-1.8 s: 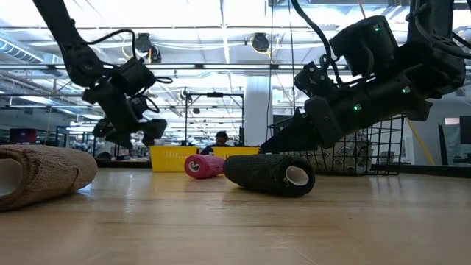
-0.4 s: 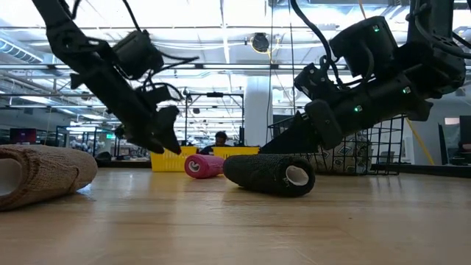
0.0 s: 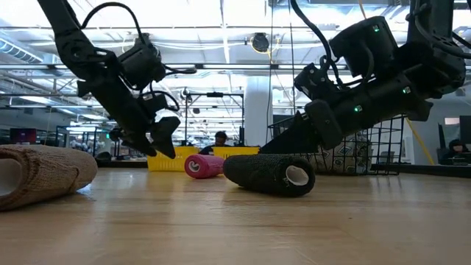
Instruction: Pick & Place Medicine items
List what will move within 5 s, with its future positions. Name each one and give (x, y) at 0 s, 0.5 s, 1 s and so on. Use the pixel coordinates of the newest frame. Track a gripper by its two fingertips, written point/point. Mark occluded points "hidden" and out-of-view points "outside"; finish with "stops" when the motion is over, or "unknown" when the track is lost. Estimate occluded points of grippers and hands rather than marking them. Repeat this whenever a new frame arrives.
black bandage roll: (269, 174) (269, 174) (269, 174) (258, 172) (247, 169) (236, 166) (235, 163) (233, 160) (235, 134) (239, 96) (238, 95)
robot's left gripper: (159, 156)/(177, 157) (168, 121)/(184, 116) (177, 81)/(190, 65) (183, 65)/(193, 44) (181, 71)/(190, 51) (180, 76)/(189, 59) (180, 76)/(189, 60) (179, 77)/(189, 61) (187, 67)/(191, 49) (219, 76)/(221, 71) (229, 85)/(233, 82)
robot's right gripper: (261, 157)/(264, 156) (260, 129)/(262, 130) (251, 83)/(256, 93) (259, 191)/(273, 182) (265, 158)/(267, 155) (252, 77)/(252, 77) (242, 136)/(239, 134) (239, 182)/(233, 172) (242, 120)/(241, 120) (243, 100)/(244, 101) (243, 98)/(243, 99)

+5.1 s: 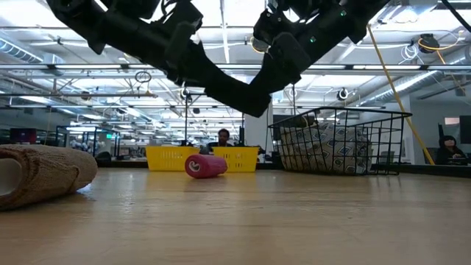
black bandage roll: (238, 95) (225, 75) (222, 50) (221, 52) (222, 59) (226, 76) (227, 82) (230, 76) (233, 93) (242, 118) (243, 128)
robot's left gripper: (229, 87)/(232, 85) (220, 69)/(220, 68) (214, 46)/(213, 43) (214, 45)/(213, 43) (210, 54)/(209, 45) (207, 62)/(207, 55) (229, 85)/(226, 80) (228, 84)/(228, 83) (243, 96)/(246, 93) (245, 122)/(248, 119) (251, 133)/(255, 127)
robot's right gripper: (243, 98)/(243, 99) (280, 90)/(279, 91) (259, 45)/(260, 55) (241, 44)/(241, 52) (241, 62)/(242, 63) (244, 77)/(244, 78) (245, 79)/(245, 80) (251, 79)/(252, 80) (281, 67)/(285, 69) stops

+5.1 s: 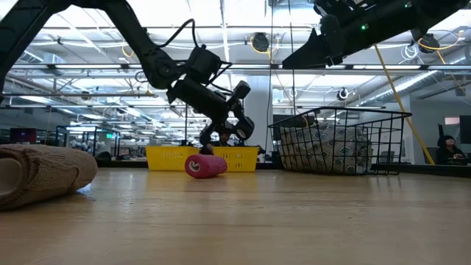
robot's left gripper: (249, 133)/(253, 127) (243, 137)/(253, 125) (242, 138)/(255, 123) (261, 116)/(267, 97) (266, 12)/outside outside (188, 75)/(190, 60) (191, 123)/(199, 120) (200, 144)/(217, 137) (199, 167)/(217, 165) (202, 168)/(215, 166)
robot's right gripper: (283, 68)/(286, 70) (283, 68)/(286, 70) (283, 68)/(286, 69) (284, 69)/(286, 71) (284, 70)/(286, 71) (302, 39)/(302, 43) (315, 24)/(314, 30) stops

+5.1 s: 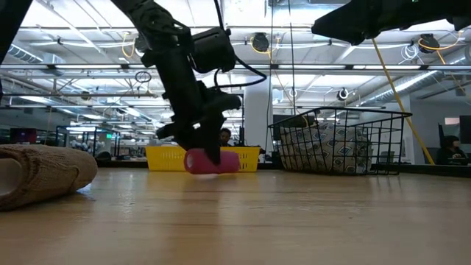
pink bandage roll: (212, 161) (244, 115) (227, 106) (229, 117) (229, 130) (228, 140) hidden hidden hidden hidden hidden
robot's left gripper: (207, 166)/(217, 164) (242, 120)/(248, 117) (226, 109)/(232, 106) (230, 117)/(236, 114) (228, 139)/(235, 137) (224, 142)/(238, 138) (230, 142)/(247, 135) (240, 84)/(249, 69) (187, 17)/outside outside (68, 45)/(35, 5)

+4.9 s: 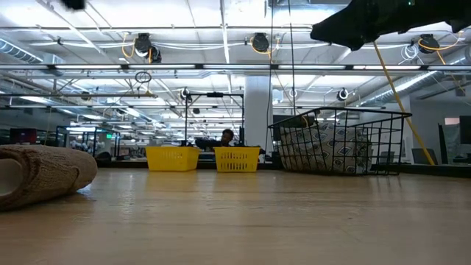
tan bandage roll: (38, 175) (65, 172) (99, 174) (134, 178) (142, 179) (139, 177) (119, 171) (98, 166) (84, 164) (89, 163) (103, 160)
robot's left gripper: (81, 14)/outside (23, 160)/(19, 146) (166, 145)/(182, 131) (191, 108)/(196, 66) (159, 93)/(149, 26) (127, 185)/(100, 128) (111, 154)/(112, 141) (80, 140)/(87, 140) (55, 135)/(59, 149) (53, 168)/(60, 180) (61, 175)/(66, 181)
robot's right gripper: (313, 32)/(313, 38) (319, 36)/(317, 43) (331, 20)/(325, 29) (335, 10)/(329, 21) (335, 6)/(328, 17) (335, 4)/(329, 15) (335, 4)/(329, 15) (335, 7)/(329, 18) (335, 8)/(328, 19) stops

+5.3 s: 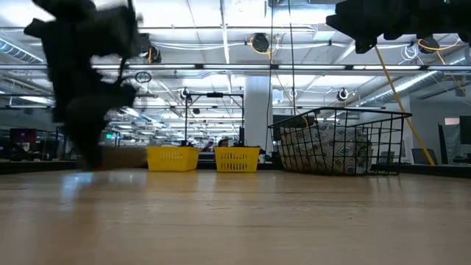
tan bandage roll: (112, 158) (196, 62) (210, 72) (212, 77) (214, 75) (213, 75) (212, 74) (211, 74) (210, 69) (209, 62) (210, 63)
robot's left gripper: (86, 168)/(89, 169) (199, 62)/(197, 52) (196, 97)/(193, 89) (197, 98)/(193, 91) (199, 97)/(196, 91) (198, 99)/(195, 92) (197, 98)/(194, 91) (192, 97)/(188, 89) (192, 99)/(187, 91) (192, 77)/(188, 65) (212, 33)/outside
robot's right gripper: (335, 12)/(328, 22) (319, 40)/(313, 50) (271, 35)/(269, 47) (245, 42)/(242, 72) (237, 48)/(234, 76) (235, 65)/(234, 85) (234, 61)/(232, 75) (227, 49)/(223, 74) (228, 59)/(225, 76) (228, 56)/(227, 59) (231, 58)/(230, 61)

